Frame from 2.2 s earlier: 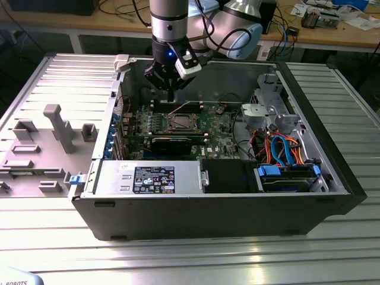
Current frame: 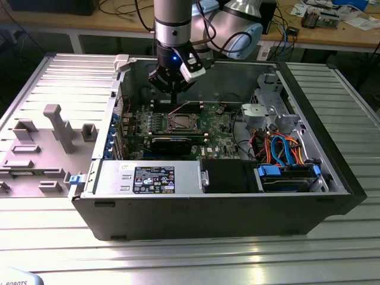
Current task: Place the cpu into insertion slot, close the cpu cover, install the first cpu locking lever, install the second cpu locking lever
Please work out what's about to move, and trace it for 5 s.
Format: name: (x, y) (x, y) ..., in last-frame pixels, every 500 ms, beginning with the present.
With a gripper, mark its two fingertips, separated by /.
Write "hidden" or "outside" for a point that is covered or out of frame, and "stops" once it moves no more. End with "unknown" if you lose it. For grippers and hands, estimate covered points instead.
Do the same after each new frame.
gripper: (174, 102)/(174, 102) (175, 102)/(175, 102) (177, 102)/(176, 102) (178, 103)/(177, 103) (178, 104)/(178, 104) (180, 104)/(180, 104) (181, 104)/(181, 104) (182, 105)/(182, 105) (183, 105)/(183, 105) stops

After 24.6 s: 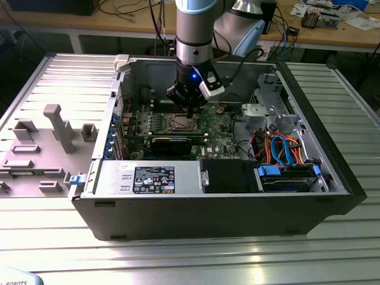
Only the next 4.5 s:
gripper: (190, 116)/(190, 116) (190, 116)/(190, 116) (190, 117)/(190, 117) (190, 116)/(190, 116) (190, 116)/(190, 116) (190, 115)/(190, 115) (190, 113)/(189, 113) (190, 119)/(190, 119) (189, 121)/(189, 121) (188, 125)/(188, 125)

